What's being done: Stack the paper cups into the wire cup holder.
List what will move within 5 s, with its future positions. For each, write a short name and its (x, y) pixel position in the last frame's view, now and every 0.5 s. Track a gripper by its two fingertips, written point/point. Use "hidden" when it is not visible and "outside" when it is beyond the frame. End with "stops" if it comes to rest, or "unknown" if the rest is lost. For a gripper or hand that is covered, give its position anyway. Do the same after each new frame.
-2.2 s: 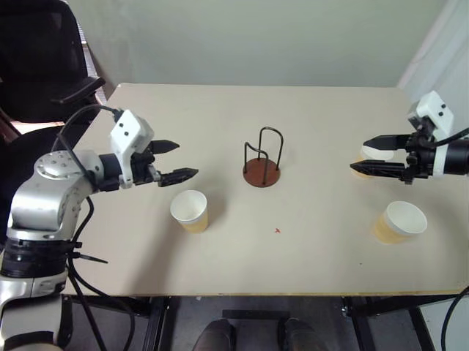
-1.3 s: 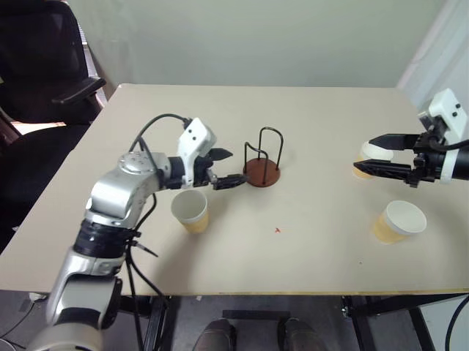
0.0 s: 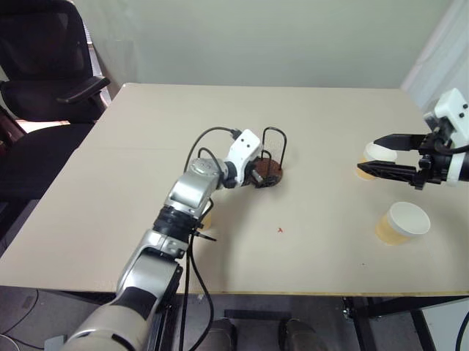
wire cup holder with wooden base: (263, 161) (267, 160) (272, 167) (295, 212) (294, 220) stops
yellow and white paper cup: (374, 160) (374, 160) (374, 160) (374, 160) (374, 160) (374, 160) (374, 160) (374, 160) (374, 152) (358, 155) (321, 172)
left gripper: (267, 159)/(279, 179) (269, 159)/(274, 166) (274, 166)/(276, 170) (296, 208)/(298, 213) (287, 209)/(284, 235) (276, 187)/(274, 222) (266, 158)/(268, 193) (263, 160)/(266, 196) (256, 159)/(259, 194) (247, 161)/(248, 197) (238, 167)/(237, 204)
right gripper: (373, 142)/(357, 165) (371, 142)/(355, 166) (375, 142)/(360, 168) (389, 144)/(376, 173) (384, 143)/(370, 172) (383, 141)/(369, 168) (383, 141)/(369, 166) (375, 151)/(366, 176) (375, 149)/(367, 163) (361, 155)/(354, 165) (330, 176)/(323, 189)

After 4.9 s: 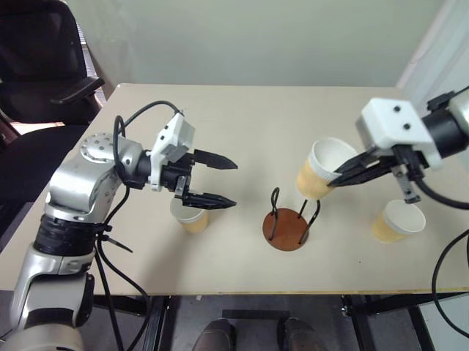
yellow and white paper cup: (325, 168) (307, 190) (293, 218) (293, 218) (293, 218) (293, 218) (293, 218) (293, 218) (293, 218) (295, 218) (297, 219)
yellow and white paper cup: (191, 211) (191, 211) (191, 211) (191, 211) (191, 211) (191, 211) (193, 209) (222, 186) (261, 167) (295, 177) (301, 204)
left gripper: (238, 167)/(237, 204) (238, 167)/(237, 204) (231, 170)/(230, 208) (209, 176)/(204, 218) (191, 193)/(185, 237) (184, 201)/(177, 239) (188, 210)/(185, 219) (218, 193)/(220, 201) (258, 175)/(262, 187) (287, 182)/(290, 196) (303, 195)/(295, 216)
right gripper: (334, 172)/(327, 186) (312, 187)/(310, 202) (301, 174)/(307, 203) (317, 137)/(317, 169) (317, 146)/(323, 177) (314, 149)/(320, 180) (311, 151)/(317, 182) (333, 152)/(338, 181) (358, 155)/(362, 188) (378, 162)/(379, 203) (391, 171)/(386, 210)

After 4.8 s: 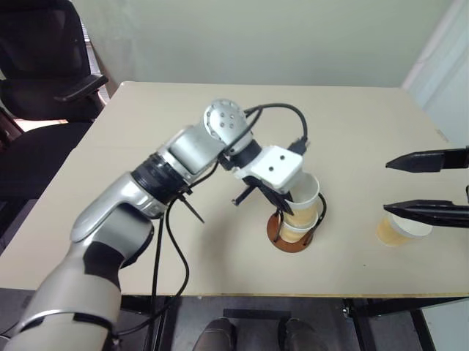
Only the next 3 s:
yellow and white paper cup: (301, 200) (300, 212) stops
yellow and white paper cup: (401, 222) (401, 222) (401, 222) (401, 222) (413, 200) (352, 179) (319, 190)
left gripper: (293, 202)/(295, 215) (318, 185)/(295, 217) (296, 162)/(278, 201) (275, 163)/(265, 203) (261, 170)/(252, 209) (247, 168)/(240, 205) (244, 166)/(237, 203)
right gripper: (385, 165)/(383, 207) (400, 179)/(391, 214) (418, 205)/(405, 234) (404, 219)/(397, 239) (417, 202)/(405, 213) (364, 183)/(353, 199) (331, 194)/(325, 209)

